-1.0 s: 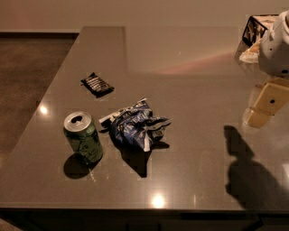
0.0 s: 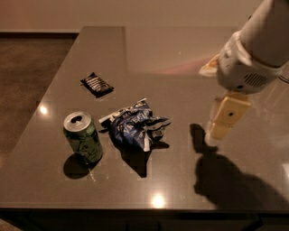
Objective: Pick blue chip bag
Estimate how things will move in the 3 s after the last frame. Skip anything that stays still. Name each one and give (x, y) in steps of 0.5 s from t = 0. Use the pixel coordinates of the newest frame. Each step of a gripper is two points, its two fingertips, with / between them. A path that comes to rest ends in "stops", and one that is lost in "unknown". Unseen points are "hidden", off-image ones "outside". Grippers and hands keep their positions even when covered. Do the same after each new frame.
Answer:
blue chip bag: (135, 125) (134, 125) (133, 125) (132, 122) (138, 112) (148, 99) (159, 80)
robot gripper: (210, 143)/(200, 73) (188, 146)/(182, 90) (166, 149)/(163, 107) (152, 146)/(152, 120) (159, 125)/(158, 111) (170, 103)/(168, 92) (182, 81)/(180, 72)

